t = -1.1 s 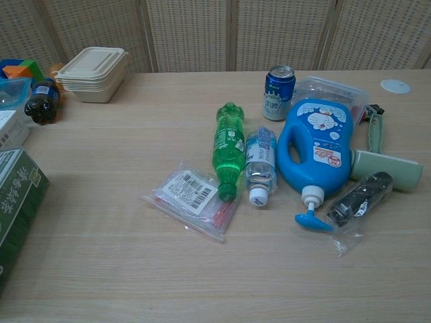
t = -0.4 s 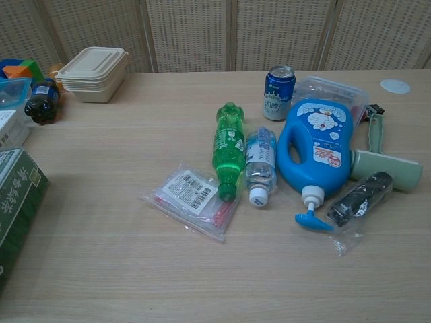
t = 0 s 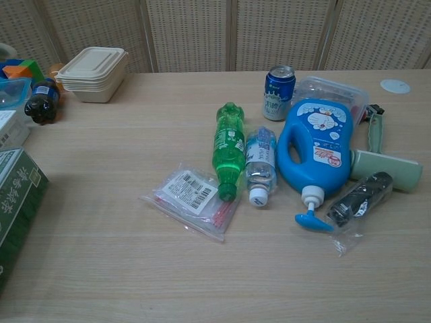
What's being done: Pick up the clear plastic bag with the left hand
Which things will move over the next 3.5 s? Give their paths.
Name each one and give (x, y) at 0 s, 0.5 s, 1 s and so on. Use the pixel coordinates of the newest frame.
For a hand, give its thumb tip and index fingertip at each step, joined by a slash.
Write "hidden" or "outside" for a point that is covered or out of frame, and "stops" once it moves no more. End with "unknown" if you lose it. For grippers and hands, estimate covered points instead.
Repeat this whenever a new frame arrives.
clear plastic bag with barcode label: (194, 201) (194, 201) (194, 201) (194, 201) (193, 202) (185, 196) (176, 139) (174, 76)
left robot hand: outside (54, 180)/(110, 110) (120, 200)/(168, 137) (158, 216)/(201, 158) (172, 221)/(204, 177) (173, 207)/(188, 180) (167, 150)/(178, 121) (164, 86)/(171, 57)

